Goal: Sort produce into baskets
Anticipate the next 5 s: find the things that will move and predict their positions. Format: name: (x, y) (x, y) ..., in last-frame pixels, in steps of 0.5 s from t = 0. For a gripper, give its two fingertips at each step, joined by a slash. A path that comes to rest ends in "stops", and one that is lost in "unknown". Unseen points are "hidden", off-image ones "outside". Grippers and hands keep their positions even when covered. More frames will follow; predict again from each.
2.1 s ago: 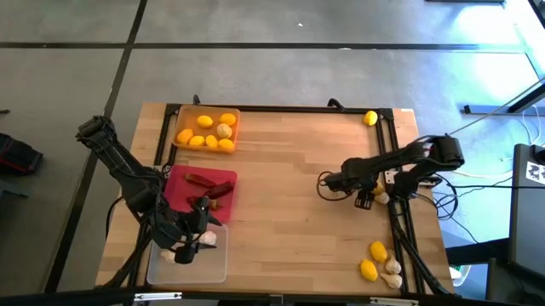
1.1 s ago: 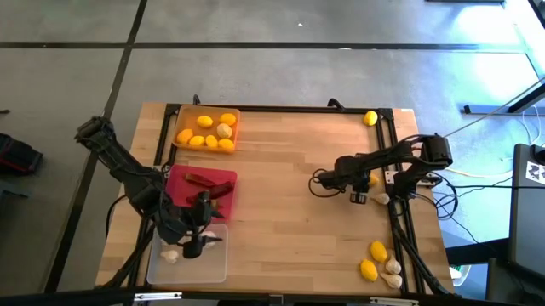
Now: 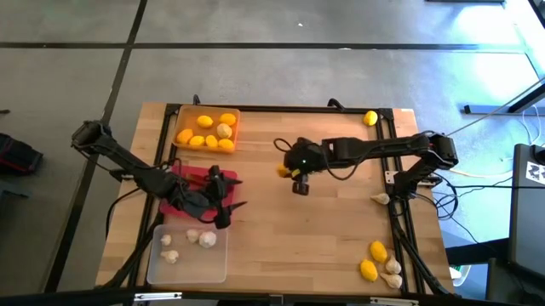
orange-yellow lemon: (284, 170) (270, 178) (256, 186) (250, 190) (251, 191) (248, 188) hidden hidden hidden (209, 125) (211, 126)
robot's left gripper: (242, 184)/(246, 202) (245, 178)/(250, 196) (250, 180)/(253, 199) (254, 184)/(257, 203) (255, 187)/(257, 200) (254, 187)/(257, 200) (244, 167)/(248, 179) (227, 138)/(236, 146) (210, 129)/(220, 134) stops
robot's right gripper: (287, 174)/(288, 166) (267, 183)/(266, 174) (259, 190)/(258, 181) (254, 193)/(253, 184) (255, 194)/(254, 185) (267, 197)/(265, 183) (290, 196)/(290, 181) stops

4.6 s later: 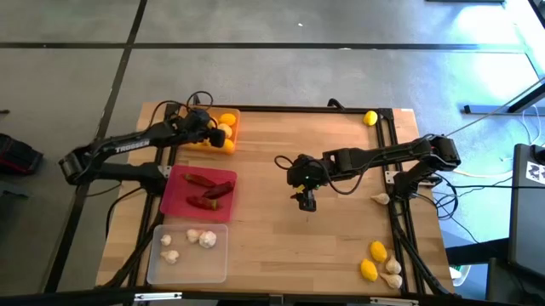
robot's left gripper: (208, 129)/(218, 132) (209, 132)/(218, 135) (209, 131)/(220, 135) (205, 127)/(218, 132) (221, 137)/(231, 147) (233, 160)/(240, 172) (236, 168)/(241, 181) stops
robot's right gripper: (291, 197)/(292, 182) (291, 197)/(291, 182) (291, 197)/(291, 182) (290, 197)/(290, 182) (283, 194)/(284, 179) (314, 170)/(319, 155) (340, 143)/(351, 132) (353, 124)/(366, 117) (357, 120)/(375, 112) stops

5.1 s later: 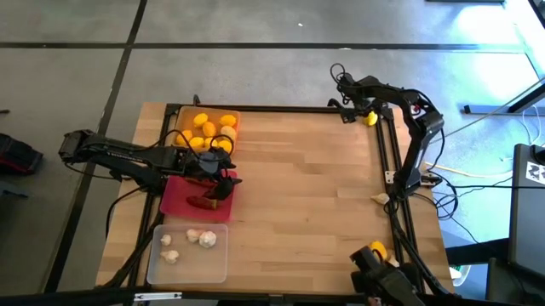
yellow lemon: (370, 118) (366, 117) (363, 115) (360, 114) (359, 115) (358, 116) (358, 116) (359, 119) (359, 122) (354, 124) hidden
robot's right gripper: (358, 120)/(374, 114) (357, 125)/(373, 119) (354, 126)/(370, 119) (354, 123)/(367, 117) (355, 124)/(368, 116) (356, 125)/(367, 115) (348, 121)/(357, 110) (352, 125)/(361, 113) (357, 129)/(364, 120) (353, 129)/(358, 122) (322, 130)/(326, 121)

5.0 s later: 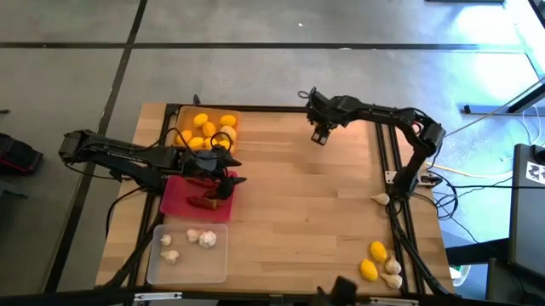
yellow lemon: hidden (275, 159) (273, 158) (270, 156) (269, 155) (269, 155) (266, 153) (246, 146) hidden hidden hidden
robot's left gripper: (241, 165)/(246, 179) (252, 164)/(255, 179) (263, 161)/(268, 175) (261, 151)/(269, 163) (269, 149)/(277, 161) (270, 150)/(275, 159) (267, 150)/(273, 159) (249, 144)/(256, 154) (219, 132)/(229, 139) (212, 128)/(222, 134) (213, 129)/(222, 135)
robot's right gripper: (322, 130)/(326, 121) (284, 155)/(286, 146) (272, 169)/(273, 158) (270, 162)/(273, 151) (269, 162)/(271, 151) (268, 163)/(271, 152) (273, 163)/(277, 149) (284, 166)/(288, 152) (289, 177)/(292, 164) stops

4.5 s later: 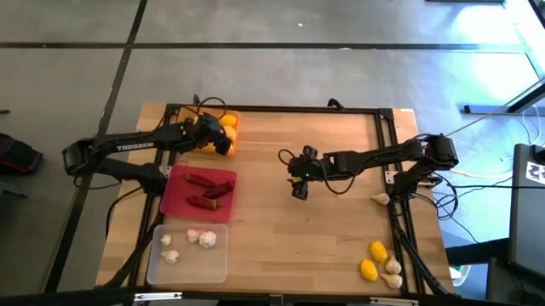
garlic bulb: (381, 198) (381, 198) (381, 198) (381, 198) (381, 198) (381, 198) (381, 198) (381, 198) (381, 198) (380, 198) (342, 193)
robot's left gripper: (212, 128)/(222, 134) (213, 129)/(222, 135) (211, 132)/(221, 138) (212, 128)/(224, 137) (222, 130)/(232, 143) (232, 148)/(240, 162) (234, 151)/(240, 166) (234, 151)/(240, 166) (234, 151)/(240, 166) (234, 151)/(240, 165) (238, 152)/(245, 166)
robot's right gripper: (288, 179)/(292, 166) (289, 179)/(292, 166) (288, 179)/(292, 166) (288, 179)/(292, 166) (290, 180)/(293, 167) (337, 190)/(339, 177) (366, 199)/(370, 187) (372, 202)/(375, 193) (373, 203)/(377, 195) (373, 200)/(375, 196) (335, 182)/(335, 182)

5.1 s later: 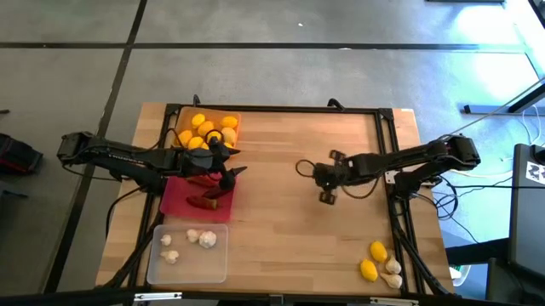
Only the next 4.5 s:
garlic bulb: (333, 191) (303, 190) (273, 189) (268, 186) (267, 185) (257, 186) (240, 186) (229, 197) (220, 211) (211, 225)
robot's left gripper: (240, 152)/(246, 167) (254, 165)/(257, 181) (268, 174)/(269, 192) (270, 179)/(270, 191) (270, 181)/(270, 189) (267, 180)/(267, 188) (247, 171)/(247, 179) (223, 223)/(220, 229) (219, 233)/(218, 240) (217, 227)/(217, 239)
robot's right gripper: (322, 179)/(322, 178) (278, 176)/(278, 175) (269, 184)/(269, 184) (265, 184)/(264, 184) (264, 184)/(264, 183) (265, 192)/(265, 182) stops

